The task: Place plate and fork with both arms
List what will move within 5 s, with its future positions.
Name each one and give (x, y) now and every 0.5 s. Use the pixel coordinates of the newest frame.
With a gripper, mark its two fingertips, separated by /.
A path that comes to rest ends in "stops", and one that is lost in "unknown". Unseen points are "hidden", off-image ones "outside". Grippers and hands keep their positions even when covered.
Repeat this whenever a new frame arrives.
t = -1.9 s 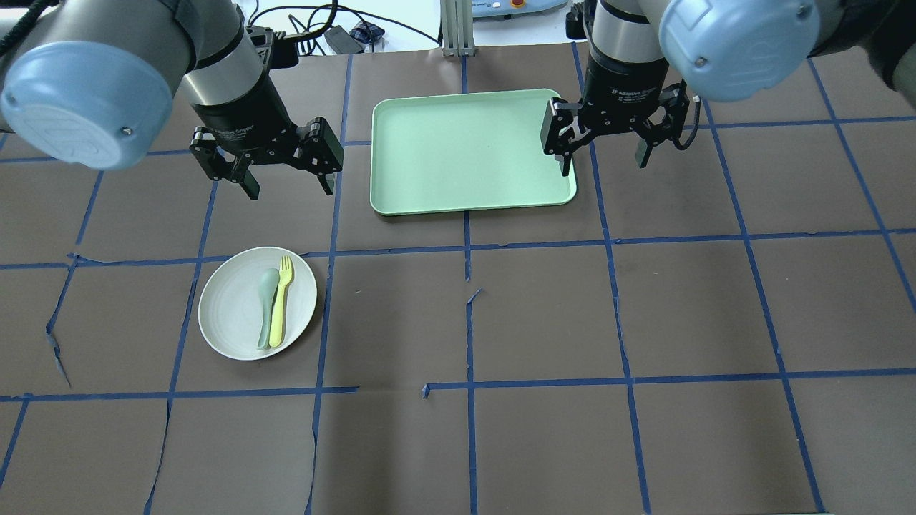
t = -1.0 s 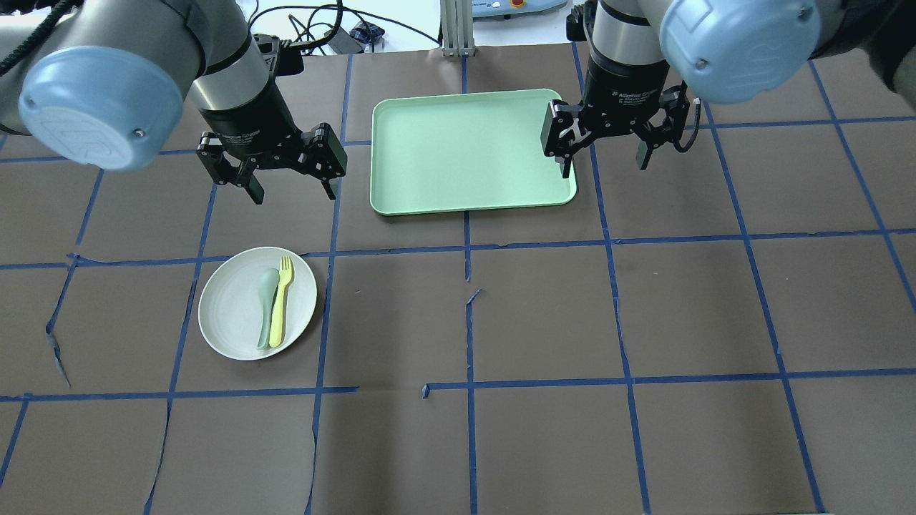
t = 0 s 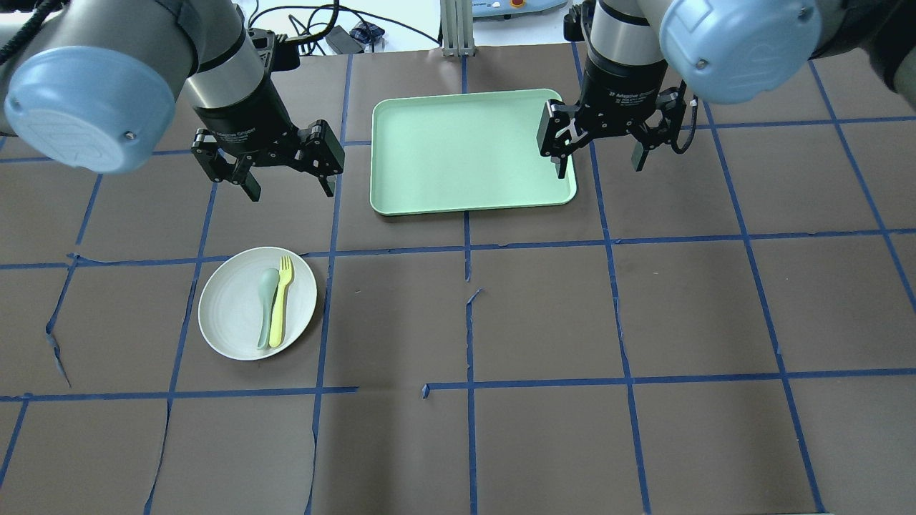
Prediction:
white round plate: (258, 302) (258, 302) (258, 302) (258, 302) (258, 302) (258, 302) (258, 302) (252, 297) (255, 235) (321, 180) (410, 133)
yellow plastic fork: (281, 302) (281, 302) (281, 302) (281, 302) (281, 302) (281, 302) (281, 302) (273, 301) (278, 237) (341, 182) (425, 134)
pale green spoon: (266, 306) (266, 306) (266, 306) (266, 306) (266, 306) (266, 306) (266, 306) (258, 303) (262, 242) (326, 188) (412, 141)
robot's left gripper: (262, 197)/(330, 192) (262, 197)/(330, 192) (197, 204)/(260, 195) (143, 262)/(196, 255) (156, 309)/(196, 305) (178, 319)/(210, 314) (195, 320)/(215, 318) (200, 304)/(202, 304) (188, 250)/(191, 249) (273, 183)/(275, 182) (363, 145)/(365, 144)
robot's right gripper: (563, 173)/(632, 167) (563, 172)/(632, 166) (566, 172)/(635, 166) (569, 180)/(637, 174) (569, 192)/(636, 186) stops

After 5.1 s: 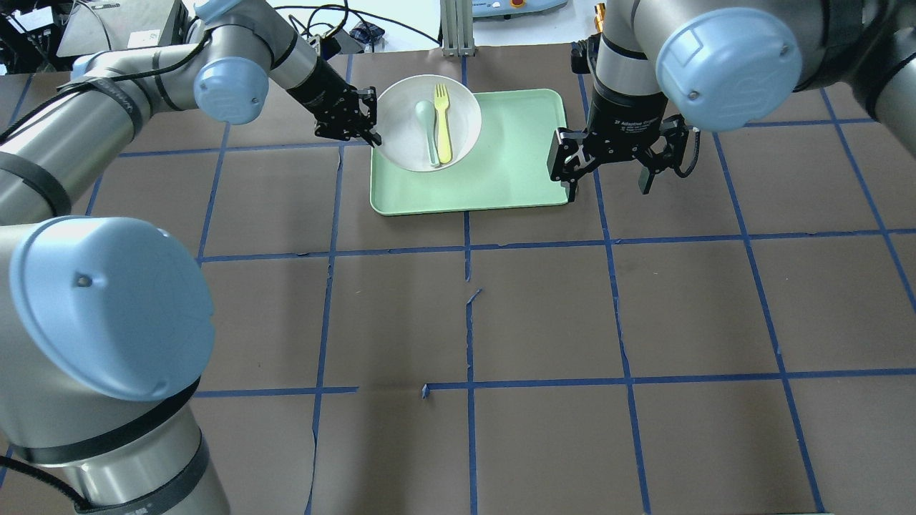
white round plate: (428, 123) (456, 140) (464, 149) stops
yellow plastic fork: (442, 124) (471, 141) (480, 151) stops
pale green spoon: (429, 132) (457, 148) (465, 157) stops
robot's left gripper: (376, 144)/(378, 142) (410, 157)/(411, 156) (417, 164)/(419, 163) (380, 146)/(412, 135) (272, 133)/(325, 131) (219, 152)/(276, 153) (218, 165)/(275, 167) stops
robot's right gripper: (573, 196)/(640, 190) (572, 197)/(639, 191) (569, 193)/(635, 187) (555, 156)/(618, 151) (521, 116)/(564, 115) (486, 122)/(513, 123) (478, 139)/(502, 141) (476, 151)/(499, 153) (475, 158)/(499, 160) (483, 160)/(492, 161) (484, 148)/(489, 149)

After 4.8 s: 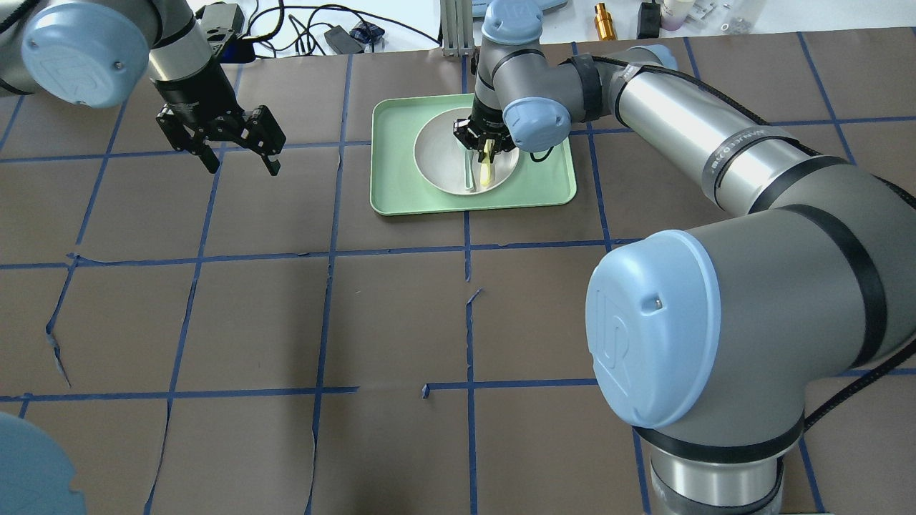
yellow plastic fork: (485, 152) (483, 153) (482, 153) (482, 153) (485, 152) (487, 152) (487, 152) (487, 152) (487, 152) (490, 152) (505, 138)
robot's left gripper: (219, 170)/(275, 172) (217, 169)/(273, 170) (210, 165)/(268, 168) (209, 165)/(267, 167) (209, 166)/(267, 168) (209, 166)/(267, 168) (207, 165)/(265, 167) (194, 165)/(251, 166) stops
robot's right gripper: (483, 156)/(491, 157) (485, 131)/(486, 131) (479, 148)/(492, 149) (469, 156)/(507, 159) (473, 161)/(503, 162) (479, 159)/(497, 160) (479, 161)/(498, 162) (478, 155)/(500, 157) (486, 160)/(505, 161) (485, 165)/(506, 166) (494, 165)/(498, 165)

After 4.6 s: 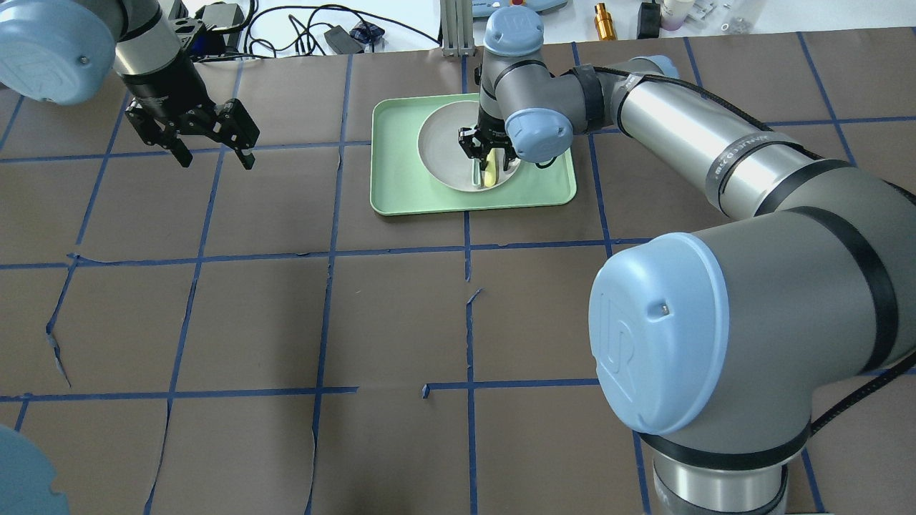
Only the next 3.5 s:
yellow plastic fork: (491, 152) (506, 136) (522, 120) (538, 121) (542, 138) (549, 147) stops
robot's left gripper: (191, 164)/(249, 165) (189, 162)/(248, 164) (188, 162)/(247, 163) (194, 163)/(253, 164) (201, 171)/(259, 173) (199, 170)/(258, 171) (198, 162)/(261, 158) (233, 166)/(299, 158)
robot's right gripper: (485, 165)/(506, 166) (494, 165)/(498, 165) (504, 140)/(509, 140) (541, 135)/(546, 135) (537, 160)/(541, 159) (531, 152)/(560, 151) (551, 135)/(606, 130) (588, 141)/(657, 132)

